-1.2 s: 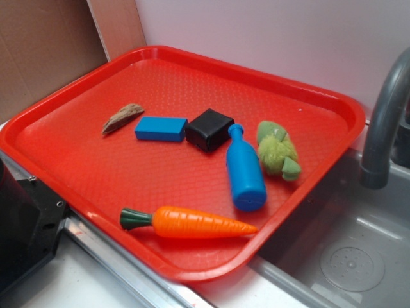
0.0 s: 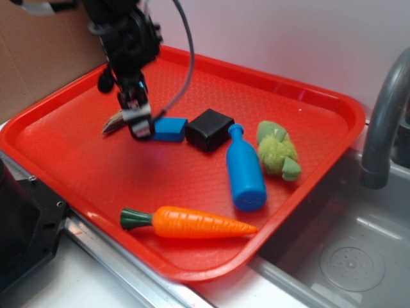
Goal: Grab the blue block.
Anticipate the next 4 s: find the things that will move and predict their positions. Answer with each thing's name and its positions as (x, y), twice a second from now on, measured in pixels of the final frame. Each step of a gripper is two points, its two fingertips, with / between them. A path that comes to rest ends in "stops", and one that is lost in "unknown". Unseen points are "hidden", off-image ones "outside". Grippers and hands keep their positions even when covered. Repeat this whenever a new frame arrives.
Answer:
blue rectangular block: (161, 129) (160, 129) (160, 129) (151, 129) (149, 130) (131, 114) (101, 89) (70, 64) (52, 49)
robot's right gripper: (150, 96)/(156, 125) (171, 130)/(174, 161) (169, 129)/(173, 154) (107, 104)/(116, 111) (93, 87)/(106, 96) (135, 114)/(155, 131) (155, 137)/(171, 152) (113, 104)/(125, 114) (43, 22)/(67, 26)

